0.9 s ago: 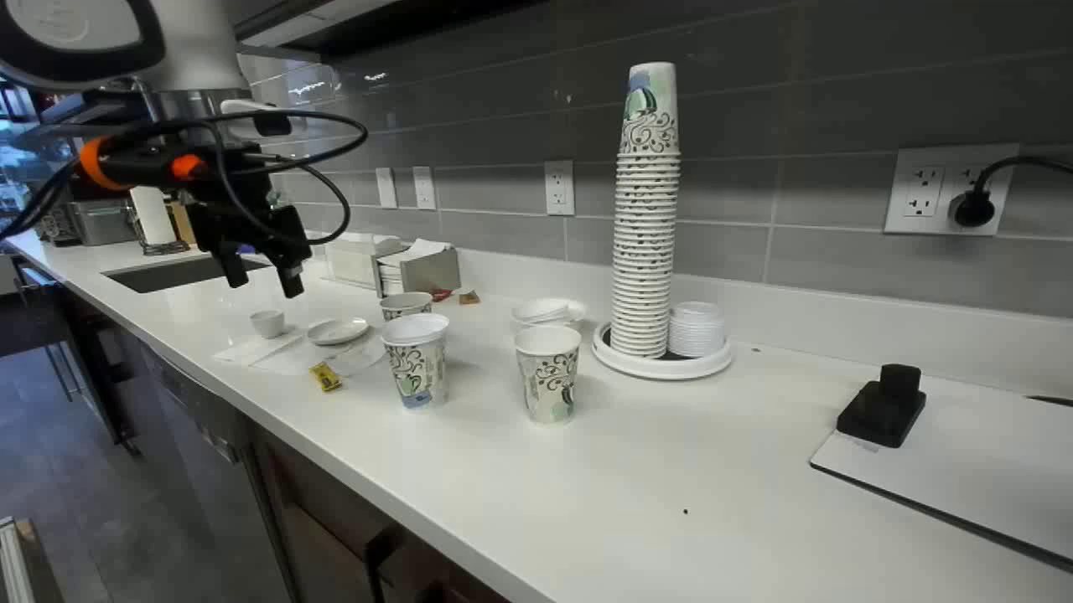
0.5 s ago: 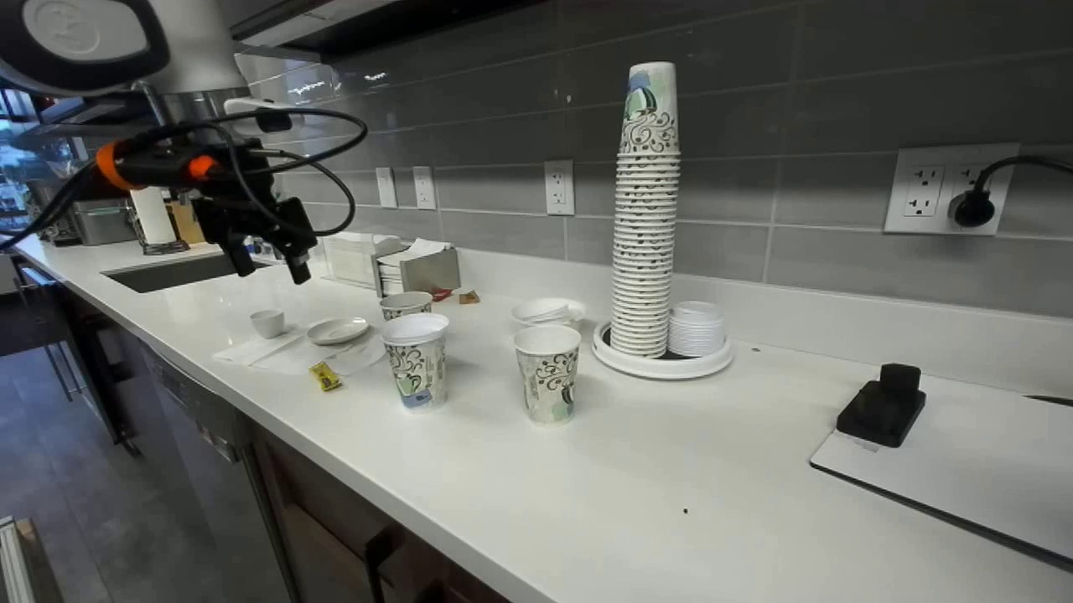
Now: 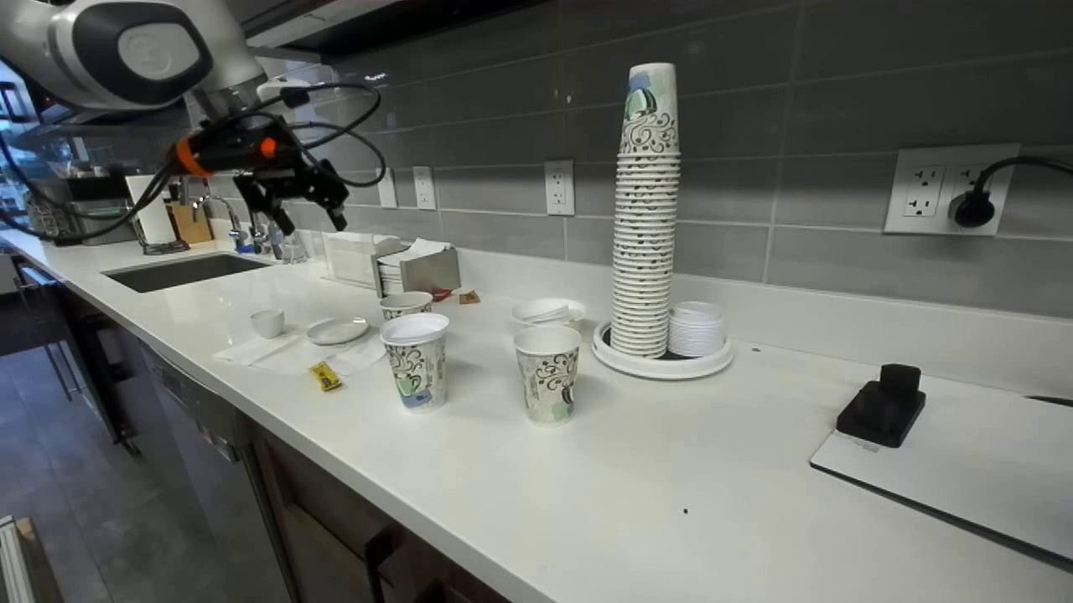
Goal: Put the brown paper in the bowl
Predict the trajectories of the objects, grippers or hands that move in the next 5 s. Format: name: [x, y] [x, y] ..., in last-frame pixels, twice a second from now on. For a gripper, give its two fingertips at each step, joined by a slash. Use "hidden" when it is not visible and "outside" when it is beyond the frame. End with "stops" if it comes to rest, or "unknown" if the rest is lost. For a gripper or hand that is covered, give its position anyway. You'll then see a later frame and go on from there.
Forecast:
small brown paper packet: [469, 298] [469, 298] [469, 298] [469, 298] [469, 298] [469, 298] [469, 298] [469, 298] [472, 297] [480, 281] [498, 258]
gripper: [342, 228]/[294, 233] [373, 231]/[331, 234] [381, 236]/[339, 238] [408, 248]/[368, 253] [423, 248]/[384, 254] [453, 276]/[416, 283] [473, 282]/[442, 290] [474, 297]/[454, 301] [469, 298]/[460, 300] [472, 284]/[472, 284] [491, 253]/[490, 253]

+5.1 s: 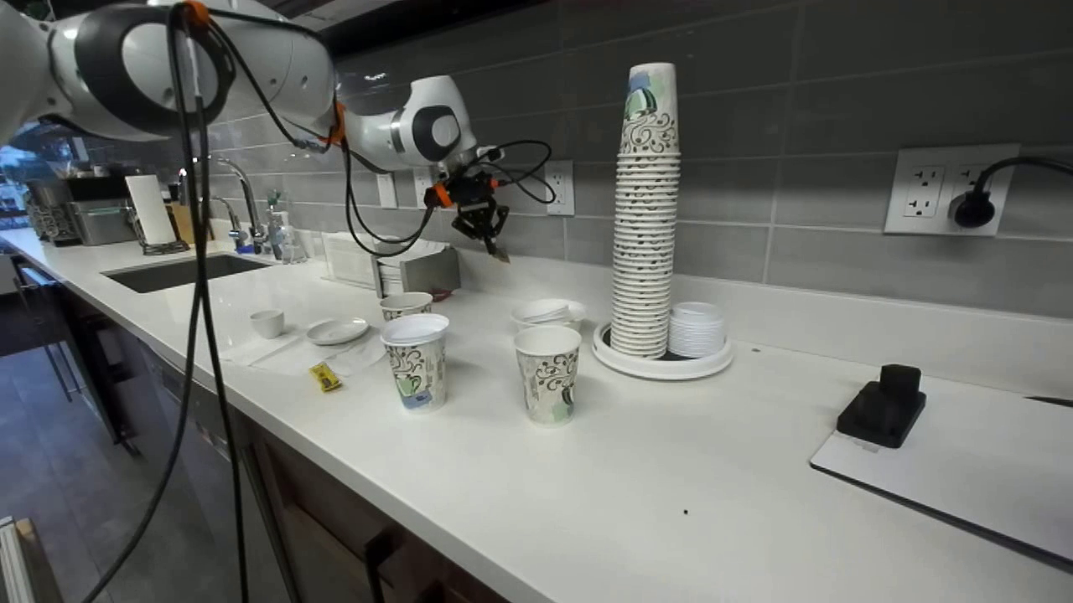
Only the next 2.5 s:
small brown paper packet: [501, 255] [525, 269] [531, 281] [535, 292] [535, 302] [535, 312]
gripper: [494, 252]/[494, 252] [519, 264]/[519, 264] [509, 286]/[509, 286] [528, 289]/[527, 289] [531, 283]/[515, 280] [463, 228]/[431, 222]

